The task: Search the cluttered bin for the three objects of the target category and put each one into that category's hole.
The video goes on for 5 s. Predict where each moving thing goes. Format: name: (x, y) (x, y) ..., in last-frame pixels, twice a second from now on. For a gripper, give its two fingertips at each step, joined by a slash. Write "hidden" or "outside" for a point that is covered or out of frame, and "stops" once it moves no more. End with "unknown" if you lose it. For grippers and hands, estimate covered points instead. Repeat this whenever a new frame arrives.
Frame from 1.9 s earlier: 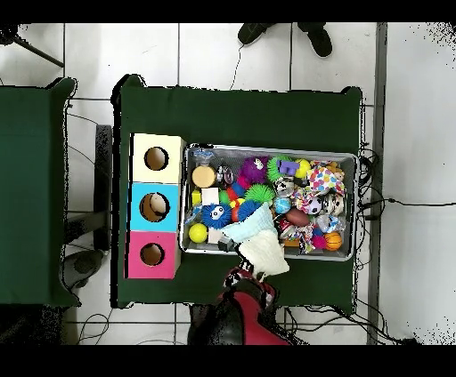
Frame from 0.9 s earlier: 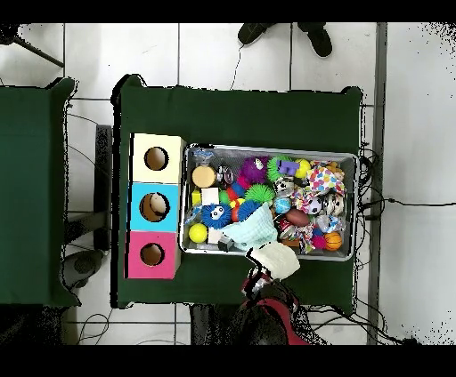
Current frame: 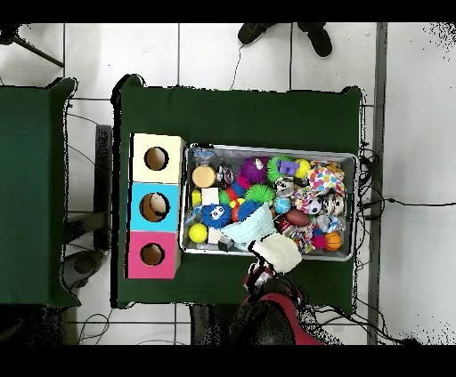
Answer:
cream cloth: (277, 253) (270, 254) (269, 249) stops
gripper: (279, 269)/(281, 270) (271, 267)/(285, 277) (268, 267)/(282, 277) (273, 265)/(286, 275) (315, 265)/(327, 276) (327, 270)/(340, 278) (313, 276)/(327, 283) (306, 281)/(320, 286) (304, 290)/(317, 296) (317, 304)/(330, 311) (317, 299)/(330, 305)

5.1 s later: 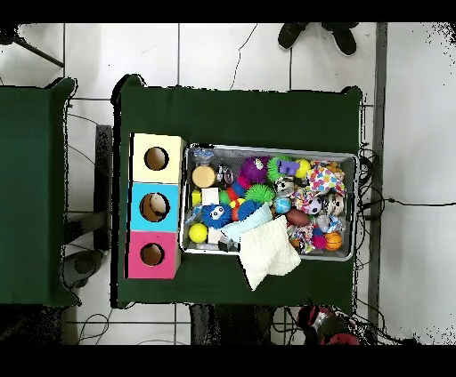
gripper: (316, 298)/(330, 304) (315, 295)/(329, 301) (319, 295)/(333, 302) (320, 295)/(334, 301) (295, 298)/(309, 303) (287, 301)/(300, 305) (288, 304)/(300, 308) (291, 306)/(303, 311) (300, 307)/(312, 312) (298, 304)/(310, 310) (300, 302)/(311, 307)

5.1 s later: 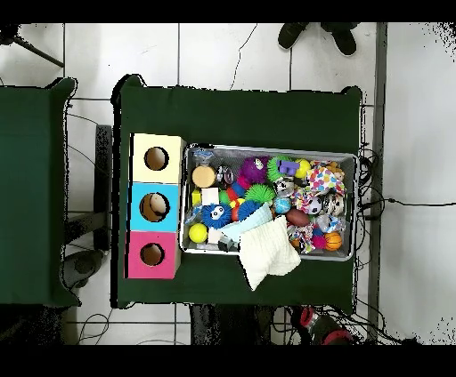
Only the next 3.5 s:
gripper: (303, 301)/(313, 307) (311, 299)/(322, 304) (317, 292)/(328, 297) (322, 289)/(331, 295) (322, 286)/(333, 291) (311, 281)/(323, 284) (305, 276)/(317, 279) (314, 277)/(326, 280)

